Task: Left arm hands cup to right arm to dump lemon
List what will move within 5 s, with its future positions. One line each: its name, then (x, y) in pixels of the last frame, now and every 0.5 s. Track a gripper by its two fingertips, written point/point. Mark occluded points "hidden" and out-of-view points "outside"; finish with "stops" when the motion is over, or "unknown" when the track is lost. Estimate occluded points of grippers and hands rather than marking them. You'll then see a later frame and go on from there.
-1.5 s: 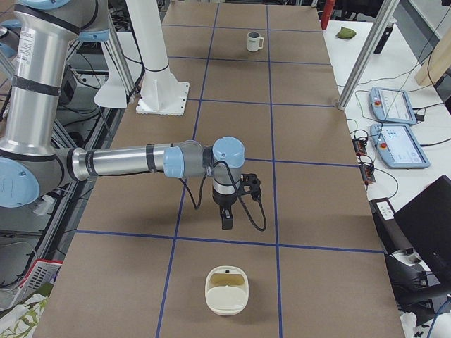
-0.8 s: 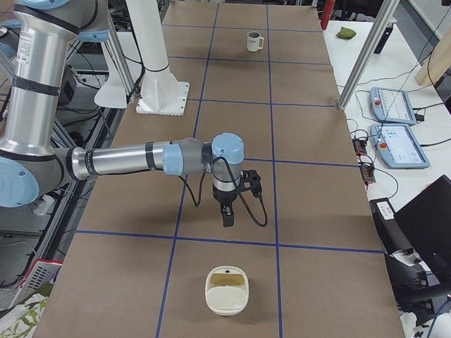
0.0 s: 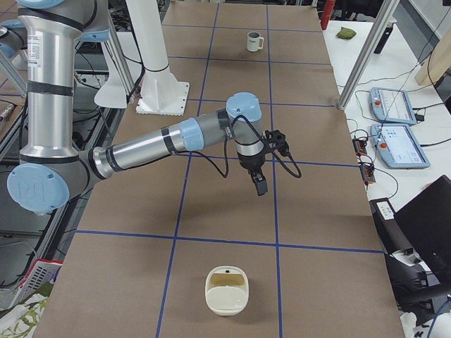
white mug: (254, 42) (254, 42) (254, 42) (254, 42) (254, 42) (253, 42) (255, 43) (270, 42) (284, 42) (291, 46) (291, 53)
robot's left gripper: outside outside (256, 11)/(253, 15) (253, 24)/(252, 30) (252, 32)/(252, 37) (253, 37)/(253, 37) (254, 35)/(254, 35) (266, 32)/(266, 32) (281, 35)/(281, 35) (288, 41)/(289, 41) (284, 47)/(285, 47)
robot's right gripper: (252, 174)/(261, 194) (259, 163)/(271, 182) (262, 146)/(272, 164) (263, 136)/(272, 152) (263, 134)/(272, 150) (263, 134)/(272, 151) (266, 128)/(276, 144) (278, 110)/(291, 122) (284, 97)/(300, 106) (278, 78)/(292, 83) (275, 69)/(286, 74)

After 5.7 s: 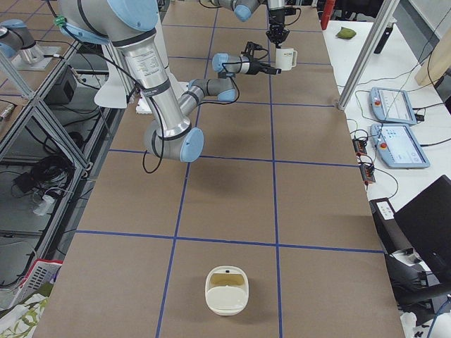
white mug: (285, 59) (282, 62) (280, 64) (279, 65) (277, 65) (276, 65) stops
robot's left gripper: (279, 53)/(279, 53) (276, 55)/(277, 55) (273, 60)/(273, 60) (272, 59)/(273, 59) (272, 59)/(273, 59) (270, 59)/(271, 59) (269, 60)/(270, 60) (269, 60)/(269, 60) (267, 59)/(270, 60) (266, 52)/(275, 52) (277, 33)/(286, 34)

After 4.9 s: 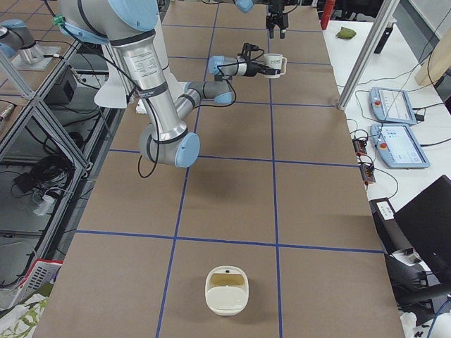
white mug: (273, 66) (276, 73) (278, 81) (267, 106) (256, 132) (246, 161) (237, 193) (228, 223) (226, 230) (225, 236) (225, 241)
yellow-green lemon: hidden hidden hidden hidden (249, 146) (244, 162) (236, 193) (228, 222) hidden hidden hidden
robot's left gripper: (274, 38)/(283, 39) (282, 20)/(286, 24) (282, 2)/(280, 9) outside outside outside stops
robot's right gripper: (270, 69)/(280, 72) (276, 74)/(284, 81) (274, 83)/(282, 92) (268, 95)/(274, 108) (255, 119)/(260, 137) (244, 162)/(248, 183) (234, 196)/(236, 220) (233, 208)/(231, 231) (231, 216)/(229, 233) (229, 227)/(226, 238) (233, 232)/(231, 236)

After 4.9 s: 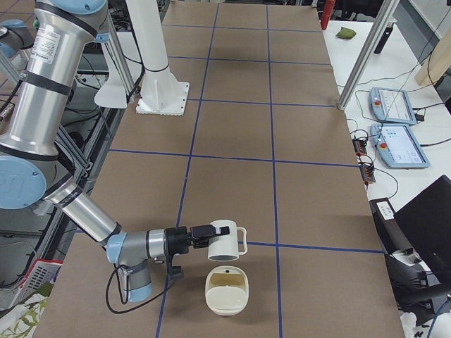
white mug: (224, 240) (227, 245) (228, 251) (225, 257) (224, 259) (223, 255) (222, 250) (219, 242) (215, 231) (213, 220) (232, 206)
robot's right gripper: (232, 231)/(230, 237) (235, 240)/(233, 239) (235, 246)/(233, 242) (231, 255)/(230, 250) (232, 255)/(230, 249) (231, 250)/(229, 241) (229, 249)/(227, 237) (228, 247)/(227, 236) (226, 223)/(223, 224) (212, 206)/(212, 223) (220, 198)/(225, 220)

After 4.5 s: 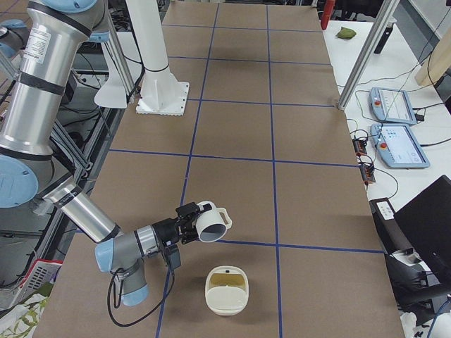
white mug: (211, 222) (230, 207) (250, 193) (267, 172) (282, 143) (297, 114) (299, 96) (295, 84) (291, 71) (288, 66) (285, 65)
robot's left gripper: outside outside outside outside outside (276, 8)/(276, 11) (275, 20)/(278, 22) (278, 31)/(282, 34) (283, 42)/(287, 45) (282, 46)/(287, 48) (280, 48)/(285, 49)
robot's right gripper: (213, 207)/(212, 223) (219, 198)/(223, 221) (246, 186)/(254, 207) (284, 162)/(295, 180) (301, 141)/(312, 157) (298, 115)/(307, 127) (295, 90)/(301, 97) (292, 78)/(300, 82) (288, 71)/(296, 74) (283, 69)/(290, 72) (280, 67)/(287, 71)

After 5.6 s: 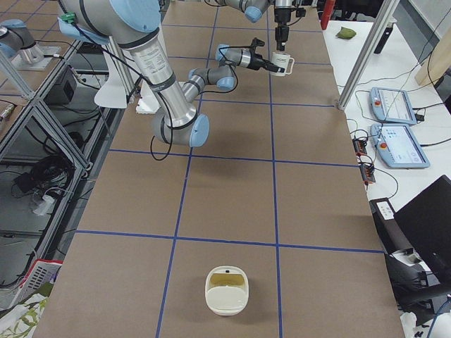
white mug: (281, 64) (281, 64) (280, 64) (280, 65) (280, 65) (283, 64) (285, 62) (289, 57) (292, 51) (281, 45) (268, 38)
robot's left gripper: (279, 51)/(283, 52) (278, 56)/(280, 57) (278, 57)/(279, 58) (279, 58)/(279, 58) (279, 58)/(279, 58) (280, 58)/(280, 58) (284, 56)/(284, 56) (290, 51)/(290, 51) (291, 44)/(291, 45) (282, 36)/(282, 36) (269, 30)/(269, 31)
robot's right gripper: (278, 67)/(284, 71) (278, 67)/(284, 70) (278, 66)/(283, 70) (277, 68)/(283, 71) (272, 67)/(278, 72) (260, 68)/(266, 74) (254, 62)/(260, 69) (263, 68)/(270, 78) (285, 84)/(292, 95) (296, 103)/(302, 117) (302, 125)/(311, 142)

